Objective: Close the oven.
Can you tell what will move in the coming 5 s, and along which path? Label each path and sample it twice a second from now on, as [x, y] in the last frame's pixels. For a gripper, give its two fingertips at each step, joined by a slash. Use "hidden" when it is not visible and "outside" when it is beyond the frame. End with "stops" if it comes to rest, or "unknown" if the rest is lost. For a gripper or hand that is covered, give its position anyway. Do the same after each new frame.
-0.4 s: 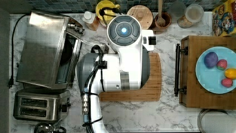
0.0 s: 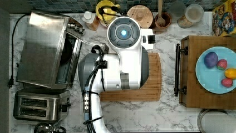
gripper: [128, 46]/[125, 44] [124, 53]/[121, 51] [122, 67]/[119, 65] [119, 73]/[117, 72] [118, 71]/[115, 70] [117, 68]/[115, 68] [111, 69]/[109, 68] [109, 69]/[107, 68] [106, 70]/[103, 70] [105, 71]/[103, 70] [104, 70]/[101, 69]

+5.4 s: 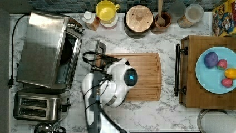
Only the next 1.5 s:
glass toaster oven door: [87, 65] [84, 64] [77, 62] [69, 60]
gripper: [100, 68]/[97, 68] [94, 66]/[90, 66] [81, 62]/[78, 62] [60, 52]/[56, 52]

